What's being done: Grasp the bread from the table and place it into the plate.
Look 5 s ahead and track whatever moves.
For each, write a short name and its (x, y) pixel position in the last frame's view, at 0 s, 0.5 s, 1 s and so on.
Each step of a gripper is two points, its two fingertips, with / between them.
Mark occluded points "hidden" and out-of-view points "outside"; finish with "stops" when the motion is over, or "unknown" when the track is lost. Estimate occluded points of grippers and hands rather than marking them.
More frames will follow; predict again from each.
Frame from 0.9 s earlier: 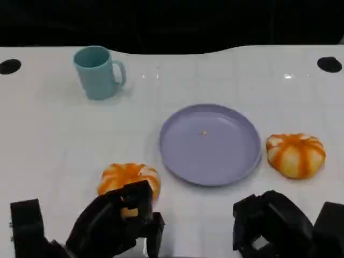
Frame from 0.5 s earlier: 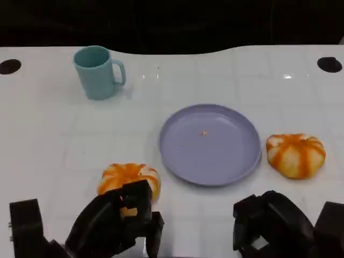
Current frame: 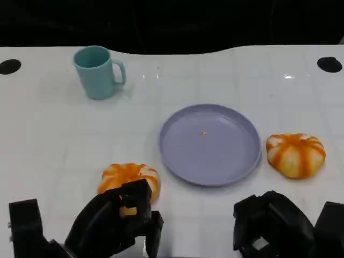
orange striped bread bun: (129, 190) (129, 190) (129, 190) (129, 190) (129, 190) (129, 190) (129, 190) (129, 190) (129, 185) (129, 180) (127, 171)
left gripper: (157, 230)/(152, 256) (156, 229)/(151, 256) (150, 208)/(163, 187) (147, 211)/(158, 146) (131, 220)/(150, 144) (128, 218)/(152, 147) (138, 211)/(158, 145) (135, 216)/(154, 160) (138, 207)/(153, 163) (139, 199)/(151, 166) (137, 192)/(147, 163)

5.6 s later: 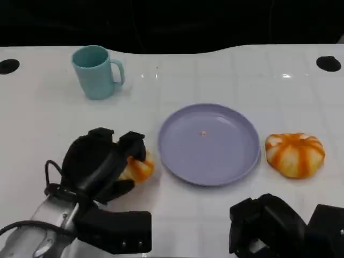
orange striped bread bun: (124, 162) (146, 146) (168, 130) (194, 126) (198, 134) (193, 151) stops
left gripper: (134, 184)/(143, 159) (153, 170)/(163, 145) (172, 156)/(184, 130) (196, 149)/(208, 124) (200, 157)/(218, 123) (202, 157)/(224, 98) (202, 164)/(220, 98) (197, 162)/(206, 139) (171, 192)/(172, 204) (163, 214)/(160, 240) (167, 229)/(163, 256)

